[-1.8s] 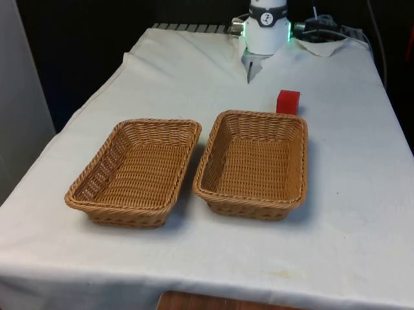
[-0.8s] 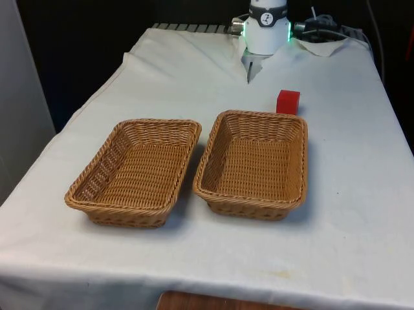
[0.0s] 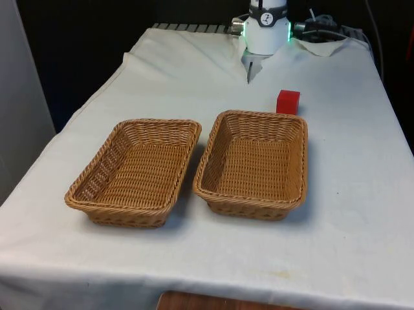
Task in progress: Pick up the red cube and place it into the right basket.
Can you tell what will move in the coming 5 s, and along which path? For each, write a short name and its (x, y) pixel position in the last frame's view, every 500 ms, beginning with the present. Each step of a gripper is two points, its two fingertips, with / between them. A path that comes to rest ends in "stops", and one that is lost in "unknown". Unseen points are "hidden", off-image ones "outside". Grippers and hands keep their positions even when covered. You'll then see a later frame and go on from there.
red cube: (288, 104) (288, 104) (288, 104) (288, 104) (288, 104) (288, 104) (288, 104) (287, 104) (286, 104) (284, 92) (282, 79)
robot gripper: (260, 9)/(305, 6) (265, 23)/(309, 21) (270, 37)/(313, 36) (274, 54)/(315, 53) (277, 73)/(317, 73) (278, 87)/(317, 88) (271, 92)/(310, 94) (270, 98)/(303, 100) (274, 108)/(297, 110) (272, 97)/(296, 98) (270, 85)/(295, 86)

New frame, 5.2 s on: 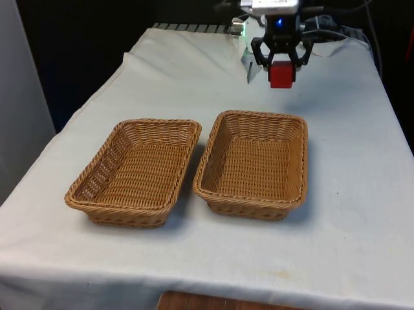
red cube: (281, 74) (269, 69) (255, 66) (237, 71) (217, 77) (199, 85) (181, 103) (164, 118) (152, 132) (149, 141) (148, 149)
robot gripper: (269, 81)/(294, 81) (256, 76)/(282, 76) (242, 73)/(269, 73) (224, 77)/(251, 79) (205, 83)/(231, 86) (186, 91)/(212, 95) (168, 109)/(194, 113) (152, 123)/(178, 128) (140, 137)/(166, 143) (134, 134)/(165, 141) (130, 127)/(167, 135)

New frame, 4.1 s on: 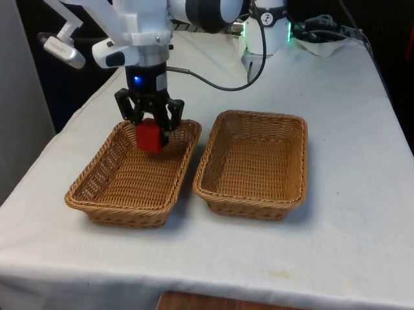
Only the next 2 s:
red cube: (149, 135) (149, 143) (148, 150) stops
robot gripper: (138, 140)/(164, 146) (133, 133)/(166, 140) (129, 125)/(168, 134) (141, 116)/(183, 123) (150, 109)/(195, 116)

